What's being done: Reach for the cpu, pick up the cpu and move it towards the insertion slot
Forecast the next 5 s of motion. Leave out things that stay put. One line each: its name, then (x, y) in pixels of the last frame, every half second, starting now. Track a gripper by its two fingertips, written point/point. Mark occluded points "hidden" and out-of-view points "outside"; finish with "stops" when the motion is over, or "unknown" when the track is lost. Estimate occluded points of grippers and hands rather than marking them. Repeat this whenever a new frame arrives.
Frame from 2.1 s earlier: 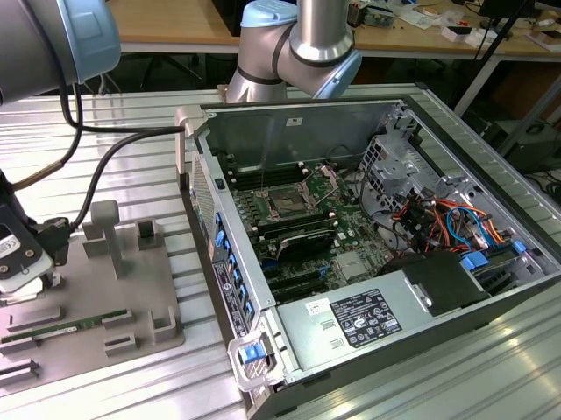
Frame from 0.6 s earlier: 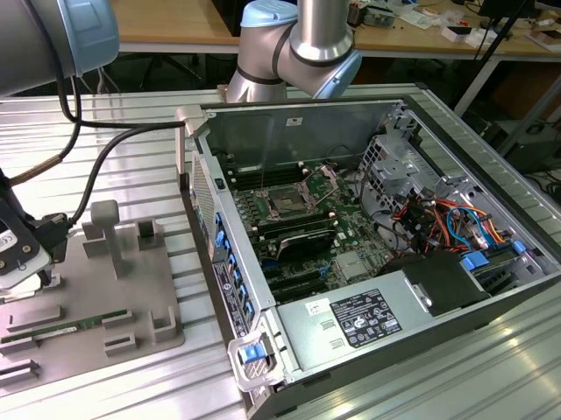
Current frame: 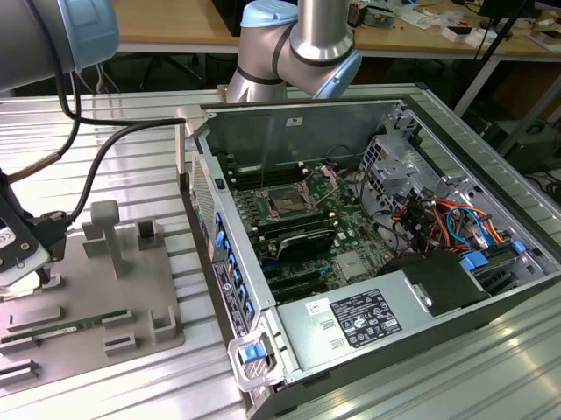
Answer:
silver CPU chip: (18, 283) (17, 281) (17, 281) (17, 281) (15, 279) (14, 276) (13, 274) (11, 272) (10, 270) (8, 267) (7, 265)
gripper: (51, 281)/(9, 290) (51, 280)/(8, 289) (51, 280)/(8, 289) (50, 279)/(8, 289) (49, 277)/(6, 287) (48, 276)/(5, 286) (47, 275)/(3, 284) (46, 273)/(2, 283) (44, 271)/outside (43, 270)/outside (42, 268)/outside

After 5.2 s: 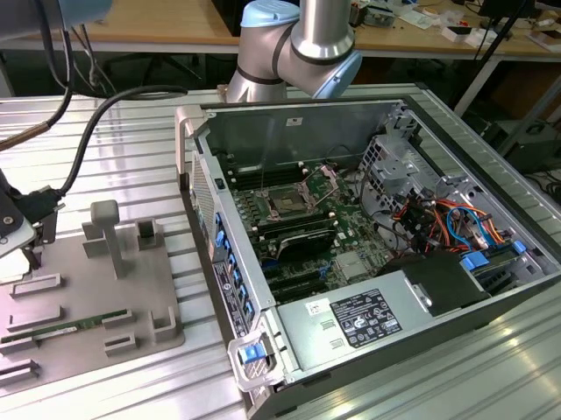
silver CPU chip: (7, 264) (5, 262) (4, 260) (3, 258) (2, 256) (1, 253) (1, 250) (0, 247) (0, 244) stops
gripper: (42, 267)/outside (41, 265)/outside (39, 264)/outside (38, 262)/outside (37, 261)/outside (36, 259)/outside (34, 257)/outside (32, 254)/outside (31, 251)/outside stops

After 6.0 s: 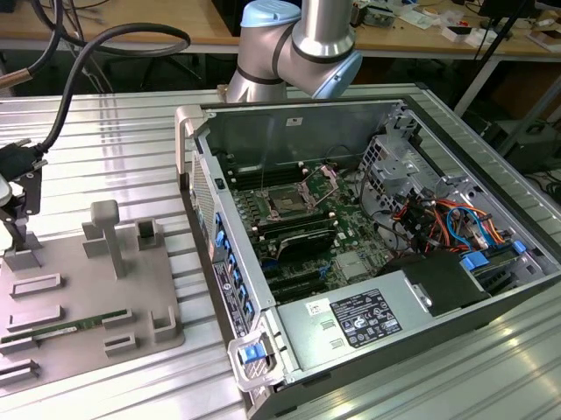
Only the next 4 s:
gripper: (26, 245)/outside (25, 243)/outside (23, 241)/outside (21, 238)/outside (19, 234)/outside (16, 231)/outside (16, 230)/outside (18, 230)/outside (21, 229)/outside

